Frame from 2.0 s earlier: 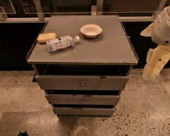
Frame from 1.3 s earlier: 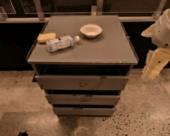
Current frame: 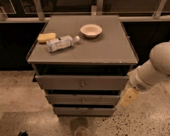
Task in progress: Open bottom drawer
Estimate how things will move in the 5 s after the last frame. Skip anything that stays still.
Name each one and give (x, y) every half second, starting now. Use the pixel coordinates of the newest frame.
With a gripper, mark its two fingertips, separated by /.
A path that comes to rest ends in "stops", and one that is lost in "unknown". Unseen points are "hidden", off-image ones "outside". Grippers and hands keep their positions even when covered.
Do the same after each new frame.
robot gripper with yellow fingers: (121, 107)/(128, 74) (119, 114)/(129, 81) (110, 127)/(120, 99) (102, 133)/(111, 112) (100, 129)/(110, 114) (103, 122)/(107, 116) (104, 120)/(105, 117) (103, 123)/(104, 120) (102, 126)/(103, 124) (102, 129)/(103, 127) (101, 126)/(102, 125)

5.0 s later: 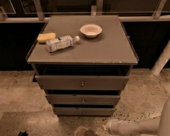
robot gripper with yellow fingers: (101, 126)/(102, 125) (101, 123)/(101, 121) (99, 117)/(100, 115) (98, 116)/(99, 114) (97, 115)/(98, 113) (96, 114)/(97, 112) (96, 112)/(97, 110) (97, 108)/(98, 107) (99, 107)/(100, 106) stops

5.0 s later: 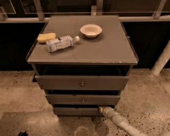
gray drawer with brass knob: (84, 110) (84, 110) (84, 110) (84, 111) (84, 112) (84, 113) stops
robot gripper with yellow fingers: (99, 108)/(100, 106) (98, 107)/(99, 106) (98, 108)/(99, 107) (99, 110)/(99, 108) (99, 111)/(100, 110) (99, 112)/(100, 111) (99, 112)/(99, 111) stops

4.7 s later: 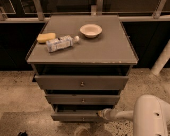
gray drawer with brass knob: (84, 113) (84, 113) (84, 114) (84, 114) (84, 114) (84, 114) (84, 114) (84, 115) (83, 117) (83, 119) (83, 120)
robot gripper with yellow fingers: (98, 113)/(99, 112) (98, 114)/(99, 112) (98, 114)/(99, 112) (98, 115)/(99, 113) (97, 112)/(98, 110) (98, 112)/(99, 110) (98, 113)/(99, 111) (98, 115)/(98, 113) (98, 118)/(99, 116) (97, 121)/(98, 119) (97, 123)/(98, 122)

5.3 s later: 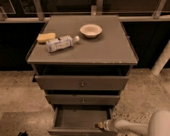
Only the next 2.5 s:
robot gripper with yellow fingers: (98, 125)/(99, 124) (100, 121)/(101, 119) (102, 117)/(103, 115) (102, 119)/(103, 117) (99, 121)/(104, 118) (95, 123)/(107, 118)

